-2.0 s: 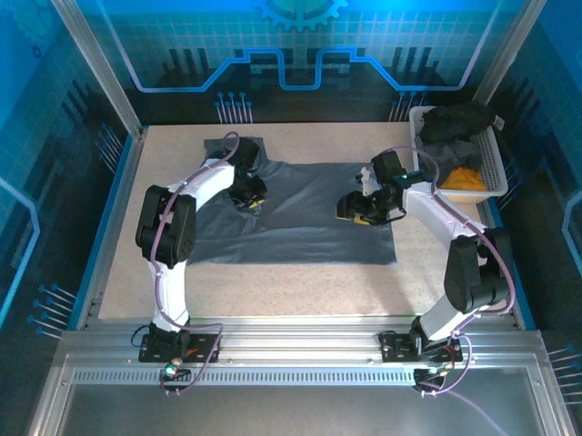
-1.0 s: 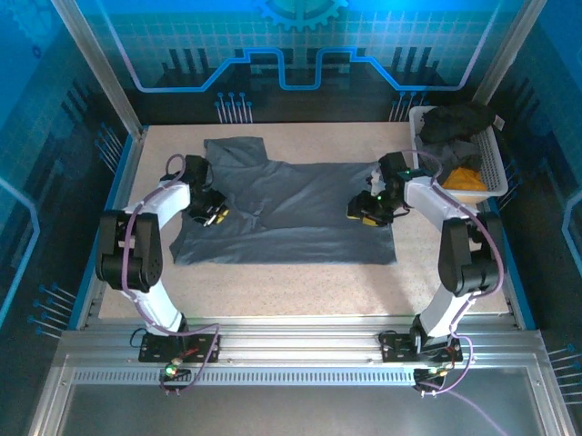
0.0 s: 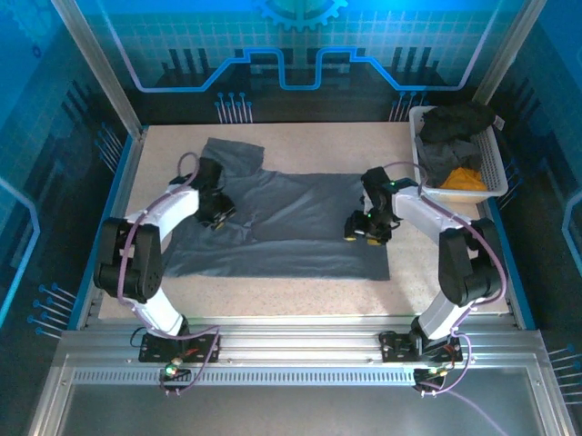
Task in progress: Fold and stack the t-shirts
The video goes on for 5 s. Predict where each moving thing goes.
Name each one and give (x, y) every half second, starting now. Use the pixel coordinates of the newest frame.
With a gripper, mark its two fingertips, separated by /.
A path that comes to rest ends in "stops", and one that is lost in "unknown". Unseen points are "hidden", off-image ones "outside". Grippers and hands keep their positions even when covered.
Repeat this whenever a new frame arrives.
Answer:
left gripper: (218, 226)/(228, 215) (236, 225)/(251, 216) (241, 224)/(255, 217) (244, 220)/(257, 217) (231, 207)/(243, 202) (206, 187)/(216, 177) (205, 215)/(215, 203) (200, 192)/(211, 178) (199, 153)/(209, 142) (202, 148)/(211, 138) (213, 155)/(222, 148)
right gripper: (346, 239)/(371, 243) (334, 217)/(355, 220) (331, 214)/(352, 217) (330, 214)/(351, 217) (336, 201)/(356, 206) (347, 180)/(365, 186) (350, 202)/(368, 208) (341, 189)/(361, 195) (332, 171)/(351, 177) (328, 180)/(347, 185) (331, 174)/(349, 180)

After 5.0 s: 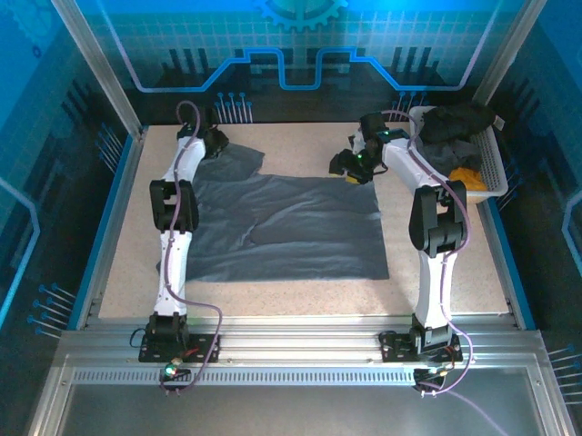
dark grey t-shirt: (272, 223) (272, 223) (272, 223) (272, 223) (272, 225) (272, 233) (273, 242) stops
left gripper: (213, 155)/(222, 148) (218, 158)/(222, 155) (217, 155)/(221, 152) (216, 155)/(220, 153) (209, 169)/(213, 166) (191, 203)/(195, 200) (176, 232)/(179, 229) (173, 238)/(176, 236) (173, 244)/(176, 241) (173, 255)/(176, 253) (173, 266)/(177, 263)
right gripper: (331, 174)/(349, 180) (345, 173)/(364, 178) (357, 174)/(374, 179) (362, 178)/(374, 180) (363, 177)/(370, 178) (369, 193)/(374, 193) (375, 212)/(380, 213) (374, 224)/(379, 225) (374, 229)/(379, 229) stops

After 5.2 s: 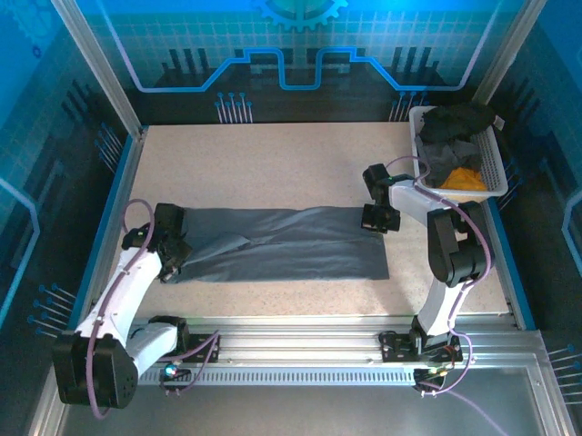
dark grey t-shirt: (273, 244) (273, 244) (273, 244) (279, 240) (284, 236) (290, 232) stops
left gripper: (173, 270)/(177, 266) (176, 277)/(185, 269) (190, 231)/(202, 221) (202, 232)/(218, 222) (215, 233)/(234, 223) (227, 233)/(250, 223) (222, 231)/(247, 220) (216, 228)/(243, 216) (217, 232)/(244, 223) (223, 240)/(247, 236) (232, 250)/(251, 247)
right gripper: (370, 229)/(376, 230) (366, 223)/(380, 226) (344, 220)/(358, 221) (336, 215)/(353, 217) (329, 211)/(347, 213) (321, 206)/(341, 210) stops

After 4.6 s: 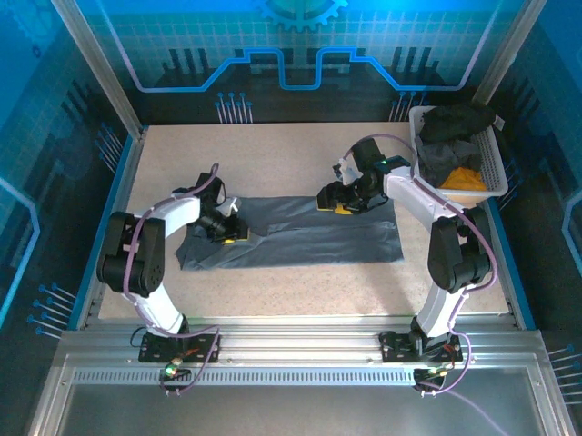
dark grey t-shirt: (290, 232) (290, 232) (288, 233) (288, 233) (288, 233) (289, 233) (290, 232) (290, 231) (292, 230) (301, 226) (306, 224)
left gripper: (225, 242)/(247, 239) (234, 253)/(252, 249) (245, 272)/(264, 269) (222, 264)/(239, 256) (199, 256)/(214, 244) (190, 245)/(203, 233) (189, 233)/(200, 223) (196, 231)/(205, 222) (213, 245)/(222, 233) (236, 211)/(247, 199) (272, 157)/(283, 145)
right gripper: (318, 209)/(338, 212) (318, 208)/(338, 212) (319, 210)/(338, 213) (317, 212)/(336, 214) (314, 214)/(333, 216) (314, 215)/(333, 216) (315, 215)/(334, 216) (328, 215)/(346, 216) (357, 216)/(373, 216) (367, 236)/(382, 237) (338, 275)/(356, 278)

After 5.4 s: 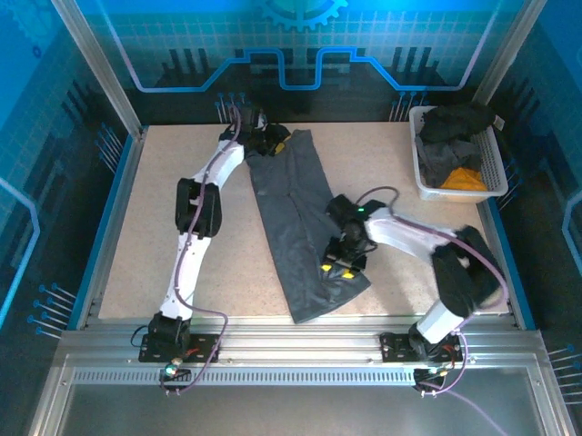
left gripper: (276, 152)/(289, 136) (269, 246)/(286, 232) (272, 203)/(286, 190) (276, 161)/(285, 148) (277, 153)/(287, 140) (283, 150)/(293, 137) (289, 152)/(299, 140) (272, 147)/(281, 133) (270, 149)/(279, 134) (277, 154)/(285, 138) (271, 192)/(283, 176)
right gripper: (325, 267)/(347, 275) (356, 270)/(377, 271) (335, 252)/(355, 254) (315, 233)/(332, 237) (316, 227)/(333, 232) (321, 226)/(338, 231) (326, 227)/(343, 231) (315, 213)/(330, 215) (313, 203)/(327, 207) (317, 197)/(331, 203) (323, 219)/(341, 224)

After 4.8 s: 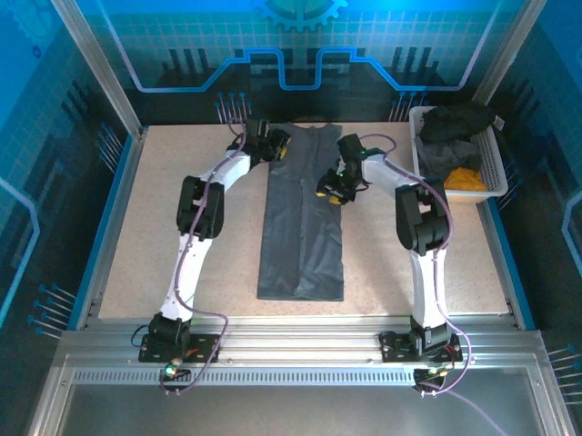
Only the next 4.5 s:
dark grey t-shirt: (303, 214) (303, 214) (303, 214) (303, 214) (303, 200) (304, 188) (304, 183) stops
left gripper: (281, 157)/(289, 141) (256, 245)/(274, 230) (254, 298)/(275, 286) (266, 292)/(274, 288) (269, 257)/(277, 252) (272, 221)/(280, 214) (271, 203)/(279, 193) (263, 216)/(276, 201) (263, 243)/(276, 225) (269, 232)/(276, 224)
right gripper: (319, 193)/(334, 201) (329, 257)/(351, 260) (332, 298)/(355, 299) (339, 295)/(346, 296) (340, 258)/(348, 260) (336, 218)/(344, 221) (331, 193)/(341, 197) (332, 196)/(351, 203) (332, 229)/(349, 240) (333, 223)/(340, 226)

